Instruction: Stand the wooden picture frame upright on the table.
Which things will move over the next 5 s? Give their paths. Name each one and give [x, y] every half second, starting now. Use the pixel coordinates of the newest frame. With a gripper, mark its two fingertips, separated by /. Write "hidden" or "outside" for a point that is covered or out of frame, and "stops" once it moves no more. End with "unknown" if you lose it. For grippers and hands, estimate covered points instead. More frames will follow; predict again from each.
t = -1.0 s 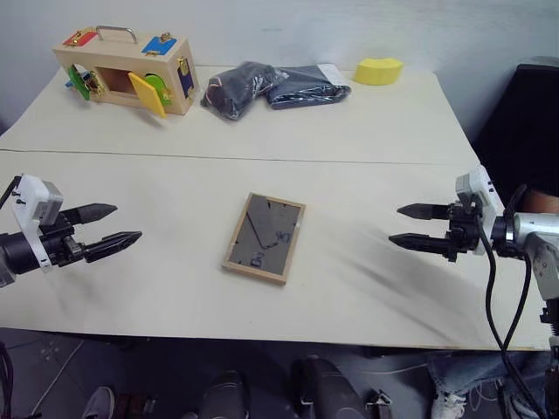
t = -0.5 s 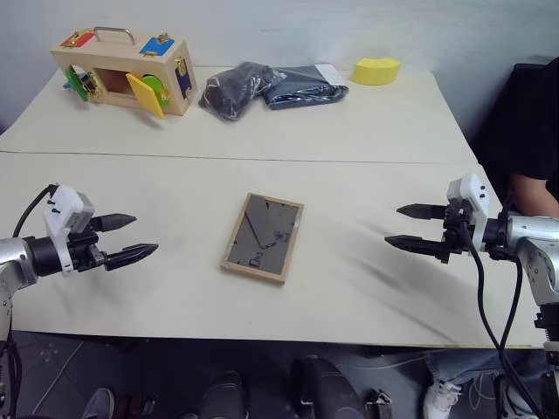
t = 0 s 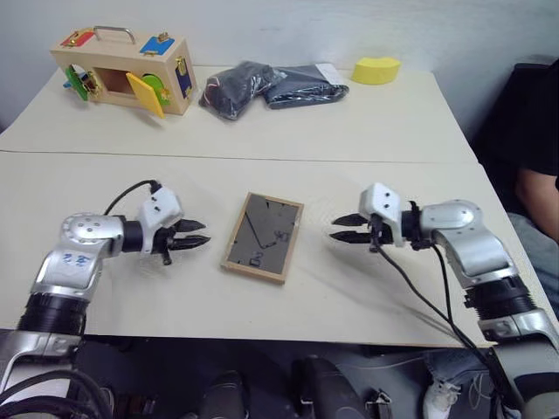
wooden picture frame: [264, 237] [284, 242] [286, 243] [280, 240] [277, 232] [274, 224] [273, 221] [271, 217] [264, 208] [257, 213] [261, 205]
left gripper: [206, 226]/[211, 238] [248, 250]/[252, 254] [248, 257]/[252, 256] [256, 258]/[262, 252] [261, 256]/[267, 250] [266, 255]/[273, 248] [264, 251]/[270, 245] [262, 246]/[268, 240] [257, 237]/[263, 231] [174, 225]/[189, 250] [189, 211]/[211, 248]
right gripper: [331, 223]/[329, 235] [310, 223]/[310, 227] [314, 243]/[316, 246] [308, 244]/[308, 252] [298, 222]/[294, 243] [287, 200]/[279, 233] [283, 194]/[278, 225] [282, 187]/[280, 217] [281, 189]/[281, 204] [278, 196]/[278, 209] [279, 222]/[276, 235]

